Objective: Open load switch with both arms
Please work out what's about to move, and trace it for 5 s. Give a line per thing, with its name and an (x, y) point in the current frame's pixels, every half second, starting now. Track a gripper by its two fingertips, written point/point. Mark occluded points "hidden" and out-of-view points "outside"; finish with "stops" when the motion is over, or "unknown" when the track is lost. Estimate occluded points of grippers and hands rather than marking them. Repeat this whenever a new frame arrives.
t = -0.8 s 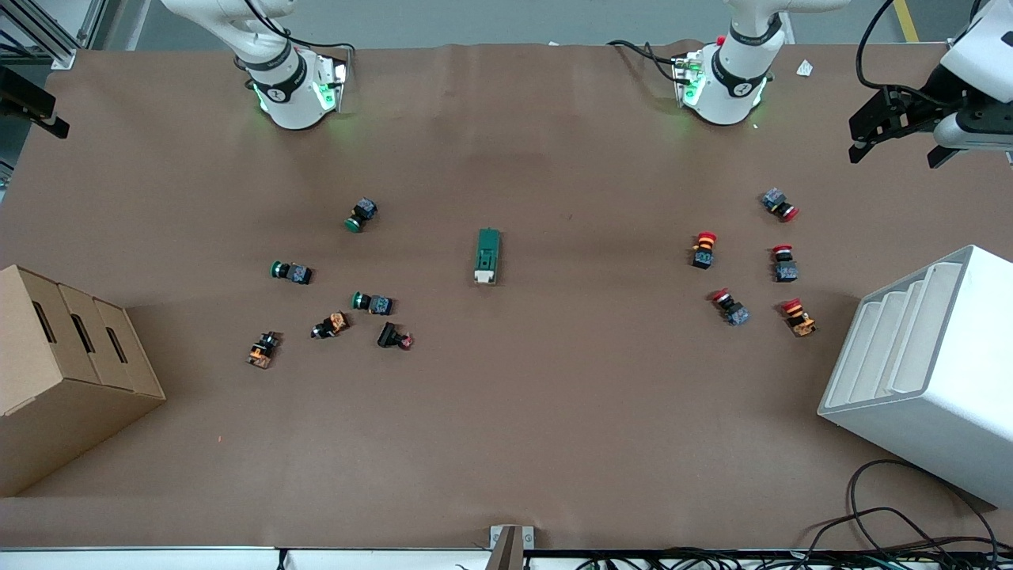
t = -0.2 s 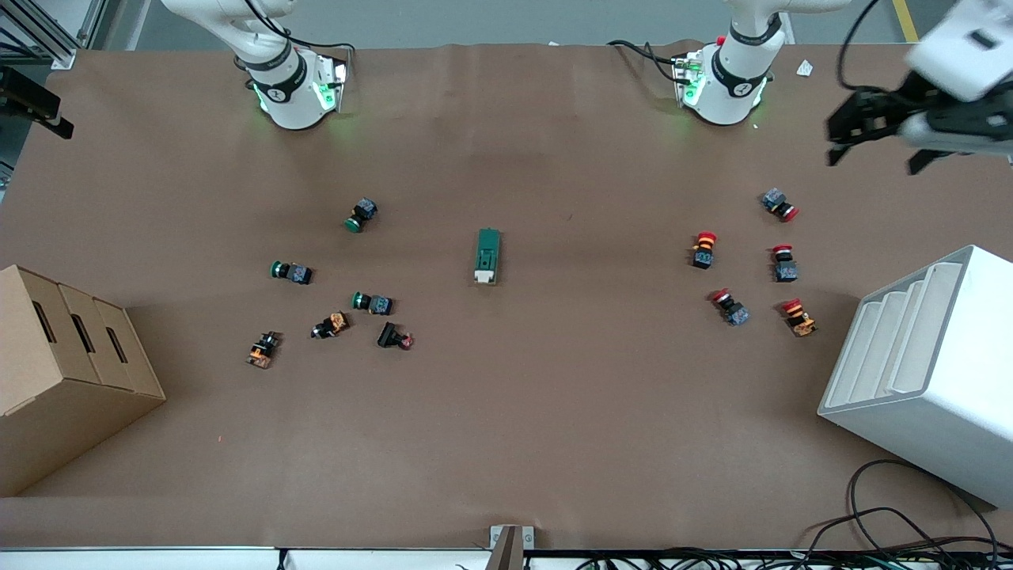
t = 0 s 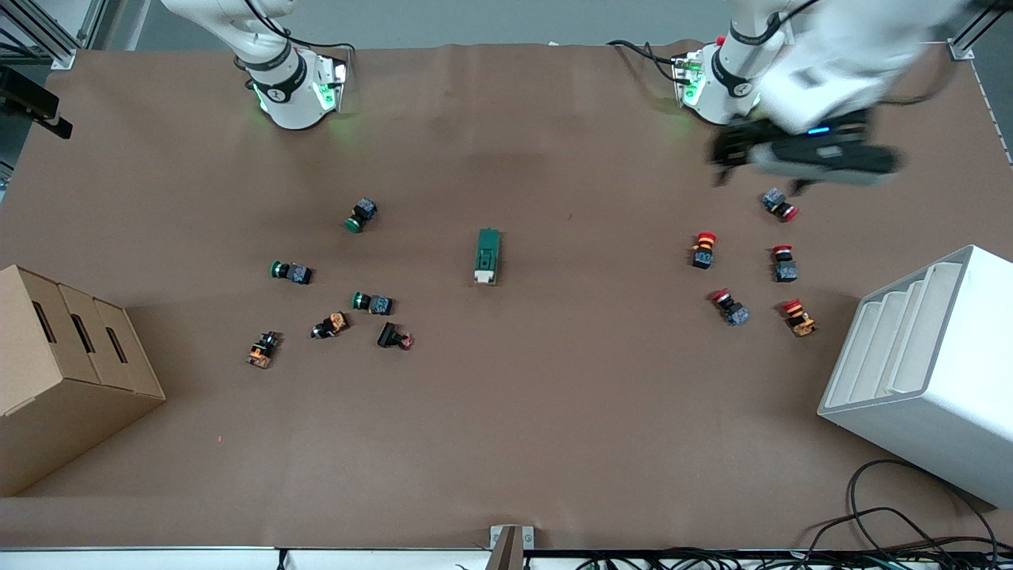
robot's left gripper: (726, 181)/(795, 190) (527, 218)/(581, 216) (461, 216)/(505, 210) (463, 226)/(503, 222) (467, 230)/(506, 230) (476, 244)/(514, 244) stops
robot's right gripper: outside/(68, 132) outside/(65, 144) (69, 190)/(124, 205) (194, 195)/(231, 231) (311, 225)/(343, 257) (394, 269)/(405, 311) (459, 272)/(465, 313) (471, 243)/(479, 282) (471, 225)/(480, 266) (480, 208)/(491, 247) (478, 199)/(490, 237)

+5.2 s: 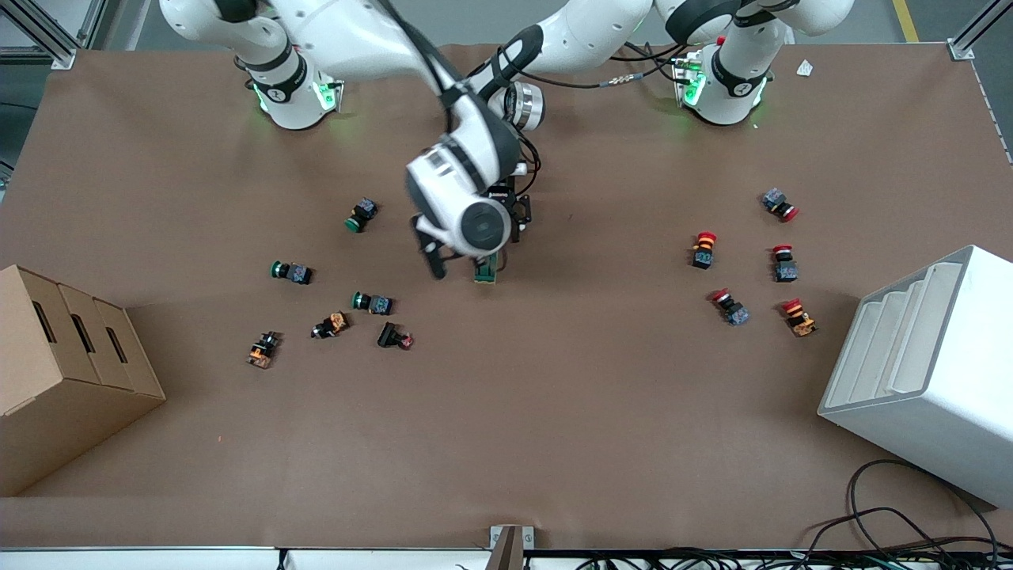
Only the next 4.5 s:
robot's left gripper: (478, 242)/(516, 242) (478, 242)/(516, 242) (478, 242)/(516, 242) (478, 242)/(516, 243) (475, 242)/(513, 239) (462, 233)/(503, 224) (499, 226)/(552, 214) (651, 242)/(720, 239) (772, 233)/(847, 239) (836, 198)/(912, 204)
robot's right gripper: (454, 213)/(471, 251) (281, 285)/(321, 315) (79, 284)/(134, 289) outside/(51, 243) outside/(56, 217) outside/(54, 186) outside/(53, 161) outside/(42, 156) outside/(34, 151) outside/(37, 147)

